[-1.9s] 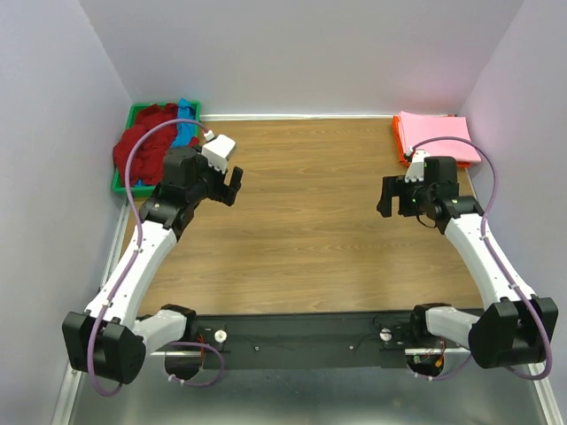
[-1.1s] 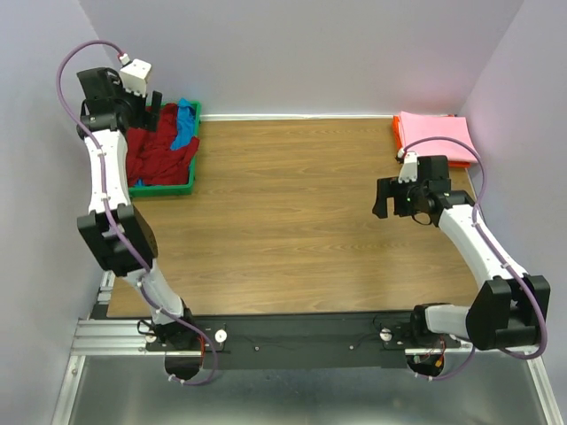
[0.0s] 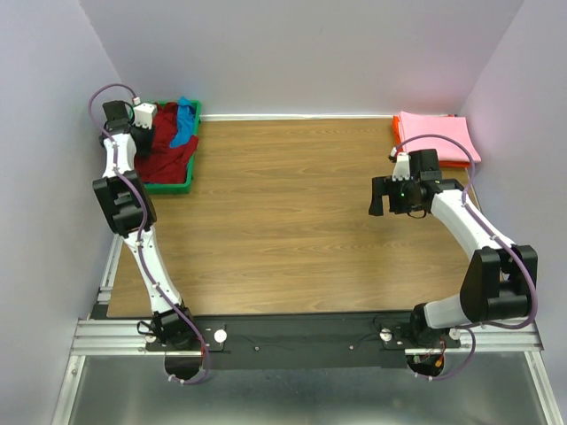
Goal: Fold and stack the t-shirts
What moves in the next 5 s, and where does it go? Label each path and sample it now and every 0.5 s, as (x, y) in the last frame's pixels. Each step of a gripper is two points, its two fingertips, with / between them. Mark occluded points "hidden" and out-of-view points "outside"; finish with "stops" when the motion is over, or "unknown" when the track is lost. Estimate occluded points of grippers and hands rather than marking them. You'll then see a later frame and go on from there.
dark red t-shirt: (154, 146) (156, 126) (200, 100) (295, 111) (296, 173) (297, 215) (297, 215) (297, 215) (318, 204) (326, 185) (356, 164)
robot's left gripper: (140, 150)/(150, 152) (143, 119)/(143, 119) (151, 15)/(151, 15) (231, 45)/(232, 46) (189, 176)/(205, 190) (238, 221)/(245, 242) (277, 211)/(281, 237) (287, 222)/(288, 227) (270, 171)/(270, 171) (228, 147)/(228, 147) (226, 157)/(226, 157)
robot's right gripper: (371, 211)/(397, 208) (371, 212)/(397, 208) (372, 208)/(399, 205) (376, 204)/(403, 200) (374, 214)/(399, 206) (352, 209)/(370, 202) (345, 205)/(355, 203) (346, 205)/(346, 205) (378, 175)/(378, 175) (431, 128)/(431, 128) (491, 73)/(491, 73)

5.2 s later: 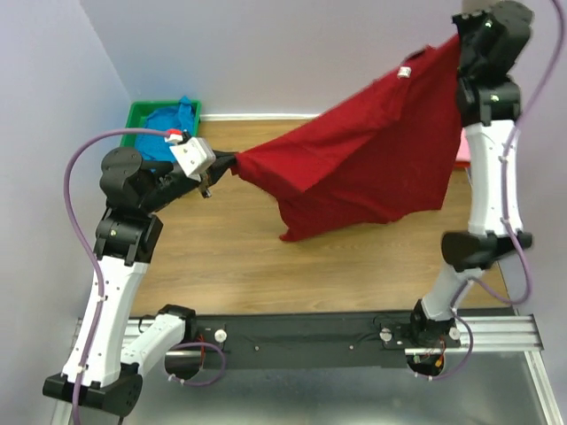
dark red t-shirt: (372, 154) (343, 160) (387, 162) (366, 190) (311, 210) (311, 210) (320, 205) (333, 198) (335, 198) (335, 198) (333, 204)
robot's left gripper: (239, 152)/(239, 152) (245, 136)/(245, 136) (282, 168)/(282, 168) (246, 163)/(246, 163) (199, 200)/(217, 192) (234, 190)/(249, 200) (229, 215)/(238, 231) (241, 220)/(246, 242) (273, 238)/(271, 262) (255, 242)/(255, 242) (203, 246)/(203, 246)
robot's right gripper: (493, 12)/(493, 12) (479, 27)/(479, 27) outside (399, 50)/(399, 50) (330, 139)/(342, 115) (362, 177)/(380, 159) (382, 212)/(397, 201) (392, 168)/(408, 157) (379, 217)/(393, 206) (381, 248)/(394, 238) (399, 248)/(410, 235)

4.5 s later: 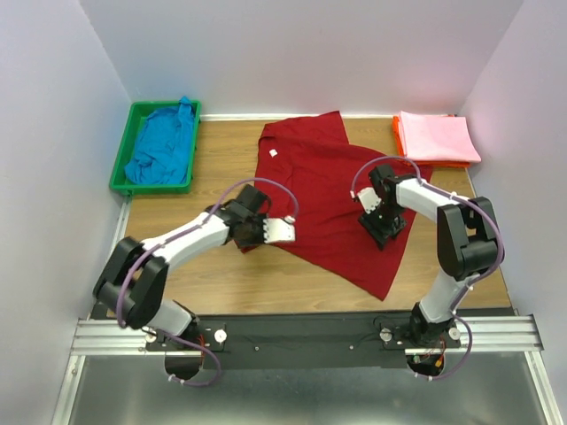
dark red t-shirt: (335, 198) (333, 204) (331, 208) (330, 208) (329, 209) (322, 214) (317, 220) (317, 220) (315, 221) (295, 222) (291, 222)
robot's left gripper: (252, 239)/(252, 239) (203, 249)/(203, 249) (213, 215)/(216, 223) (245, 187)/(247, 191) (249, 195)/(251, 197) (217, 225)/(220, 228) (231, 160)/(236, 164) (260, 145)/(260, 145) (243, 169)/(243, 169) (214, 172)/(215, 173) (227, 154)/(228, 155)
robot's right gripper: (381, 248)/(394, 238) (401, 248)/(412, 235) (409, 246)/(419, 232) (402, 233)/(414, 219) (400, 234)/(411, 222) (400, 235)/(411, 222) (402, 201)/(414, 191) (405, 187)/(416, 181) (407, 185)/(417, 179) (398, 178)/(406, 174) (373, 172)/(380, 167)

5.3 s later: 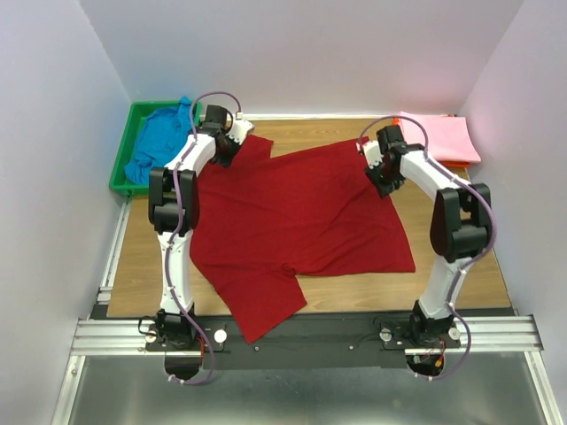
dark red t-shirt: (291, 222) (291, 222) (293, 221) (290, 217) (290, 217) (293, 211) (295, 205) (295, 205) (295, 205) (292, 197) (291, 195)
robot's left gripper: (229, 165)/(230, 166) (230, 161)/(230, 161) (234, 151)/(234, 152) (228, 139)/(235, 144) (222, 163)/(229, 168) (218, 156)/(222, 158) (220, 148)/(223, 150) (217, 151)/(224, 156) (215, 169)/(215, 169) (213, 156)/(213, 156) (211, 147)/(224, 158)
robot's right gripper: (381, 197)/(389, 192) (391, 232)/(397, 227) (398, 237)/(407, 229) (377, 167)/(386, 161) (369, 162)/(377, 157) (375, 152)/(382, 147) (376, 149)/(387, 143) (376, 145)/(391, 138) (375, 169)/(386, 161) (374, 167)/(385, 160) (369, 167)/(390, 153)

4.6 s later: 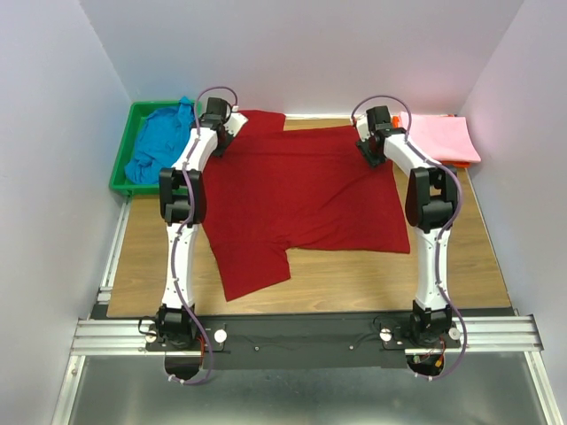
dark red t-shirt: (291, 195) (291, 195) (291, 195) (291, 195) (291, 195) (291, 195) (291, 197) (293, 192) (296, 182) (295, 177) (294, 176)
robot's left gripper: (212, 154)/(212, 154) (211, 140)/(224, 153) (215, 215)/(222, 230) (222, 234)/(227, 250) (224, 252)/(227, 267) (222, 255)/(223, 261) (217, 254)/(217, 254) (217, 226)/(217, 226) (217, 197)/(217, 197) (216, 191)/(216, 191) (215, 193)/(215, 193)
robot's right gripper: (374, 165)/(385, 158) (372, 164)/(395, 146) (396, 251)/(405, 237) (399, 258)/(405, 247) (403, 251)/(403, 251) (404, 250)/(404, 250) (410, 254)/(410, 254) (411, 232)/(411, 232) (411, 212)/(411, 212) (406, 201)/(406, 201) (403, 195)/(403, 195)

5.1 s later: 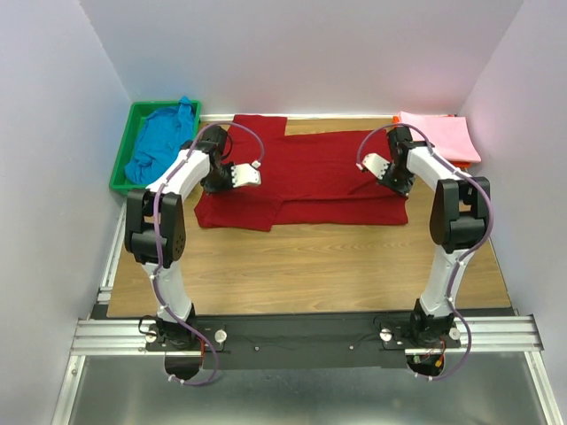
dark red t-shirt: (294, 176) (294, 176) (295, 177) (295, 181) (294, 189) stops
robot's left gripper: (215, 193)/(215, 193) (199, 190)/(204, 200) (203, 214)/(207, 221) (207, 227)/(207, 227) (202, 232)/(206, 239) (210, 242)/(214, 247) (212, 240)/(216, 244) (211, 233)/(217, 238) (210, 235)/(216, 240) (209, 239)/(216, 243) (212, 240)/(212, 240)
robot's right gripper: (403, 195)/(403, 195) (405, 195)/(414, 184) (398, 217)/(406, 211) (401, 225)/(405, 221) (393, 219)/(402, 213) (322, 228)/(330, 226) (287, 244)/(297, 244) (271, 247)/(280, 247) (266, 247)/(272, 247) stops

